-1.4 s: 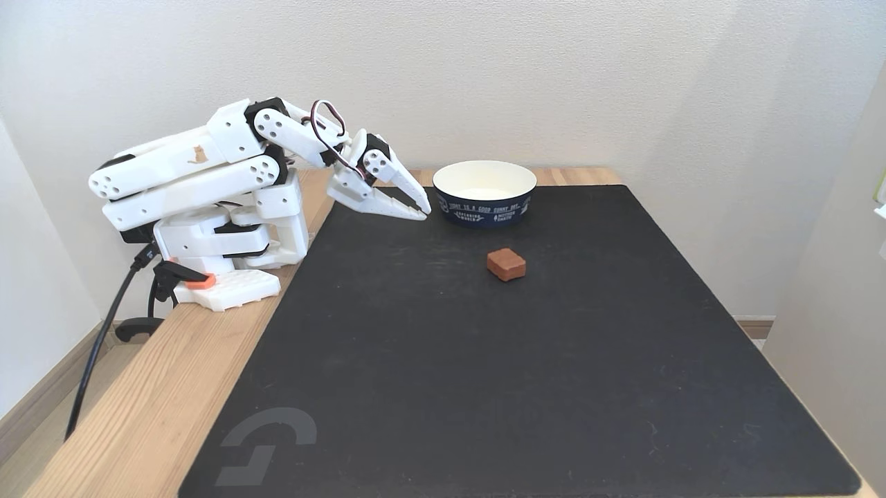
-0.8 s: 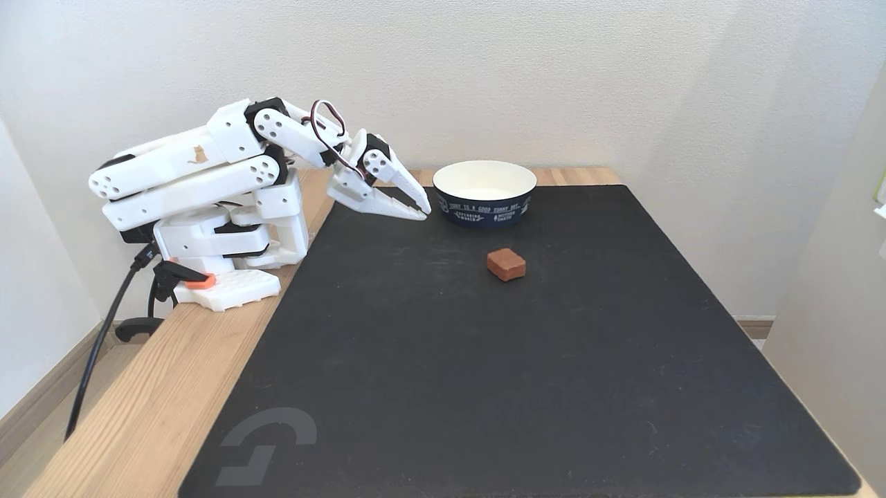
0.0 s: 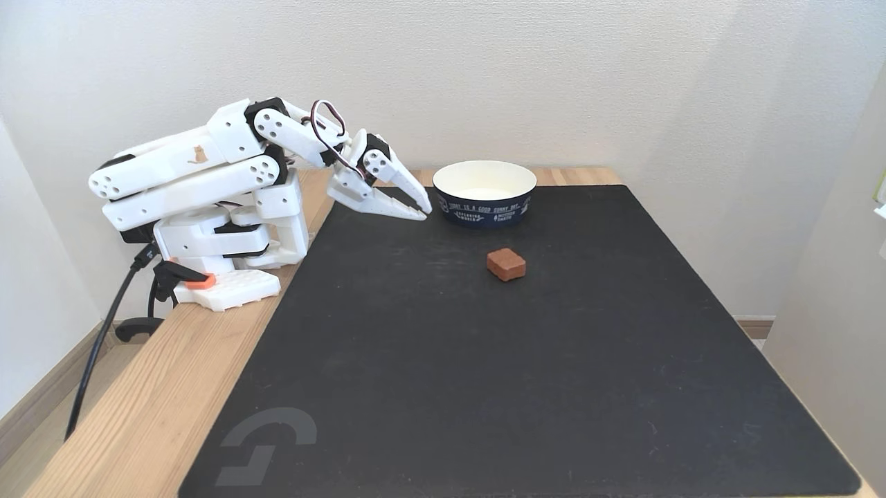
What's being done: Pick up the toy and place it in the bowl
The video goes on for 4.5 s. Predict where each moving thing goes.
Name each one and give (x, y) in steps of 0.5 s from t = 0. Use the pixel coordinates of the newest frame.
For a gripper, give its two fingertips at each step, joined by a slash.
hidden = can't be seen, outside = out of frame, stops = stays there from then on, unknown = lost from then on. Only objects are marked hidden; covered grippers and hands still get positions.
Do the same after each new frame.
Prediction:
small brown toy block: (507, 264) (507, 264) (507, 264) (507, 264) (507, 264) (492, 216) (476, 169) (485, 196) (487, 205) (487, 205)
white robot gripper: (425, 217)/(429, 212) (442, 221)/(471, 196) (460, 225)/(514, 180) (471, 273)/(527, 255) (486, 282)/(534, 263) (478, 233)/(513, 213) (470, 183)/(492, 163) (481, 137)/(504, 106) (457, 185)/(466, 173) (434, 216)/(439, 209)

